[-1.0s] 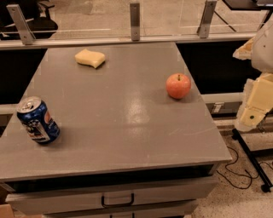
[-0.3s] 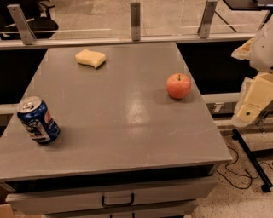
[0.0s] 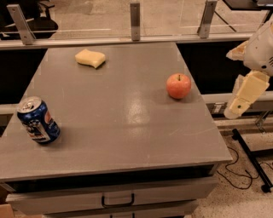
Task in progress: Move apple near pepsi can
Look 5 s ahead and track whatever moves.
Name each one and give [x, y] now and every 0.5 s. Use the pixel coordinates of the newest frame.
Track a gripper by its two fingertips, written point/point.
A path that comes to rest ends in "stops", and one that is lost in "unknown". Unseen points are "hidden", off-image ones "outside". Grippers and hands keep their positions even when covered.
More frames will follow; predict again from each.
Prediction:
red apple: [178, 86] [178, 86] [178, 86] [178, 86] [178, 86] [180, 78] [171, 77] [156, 80] [141, 83] [117, 87] [113, 88]
robot gripper: [228, 115]/[227, 55] [212, 109]/[214, 60] [195, 106]/[201, 63] [181, 102]/[188, 67] [171, 95]/[174, 76] [174, 87]/[177, 67] [165, 86]/[167, 66] [150, 90]/[151, 69] [134, 93]/[135, 72] [112, 98]/[111, 75] [108, 100]/[106, 77]

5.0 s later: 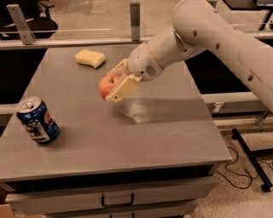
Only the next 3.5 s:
red apple: [113, 88] [90, 96] [74, 103] [67, 109] [63, 113] [61, 116] stops
blue pepsi can: [38, 120] [38, 120] [38, 120] [38, 120] [35, 123] [31, 125] stops
robot gripper: [108, 100]/[106, 77] [86, 109]/[83, 84] [71, 116]/[67, 91] [64, 122]/[59, 97] [60, 127]/[55, 102] [65, 129]/[59, 98] [85, 124]/[76, 80] [99, 120]/[87, 68]

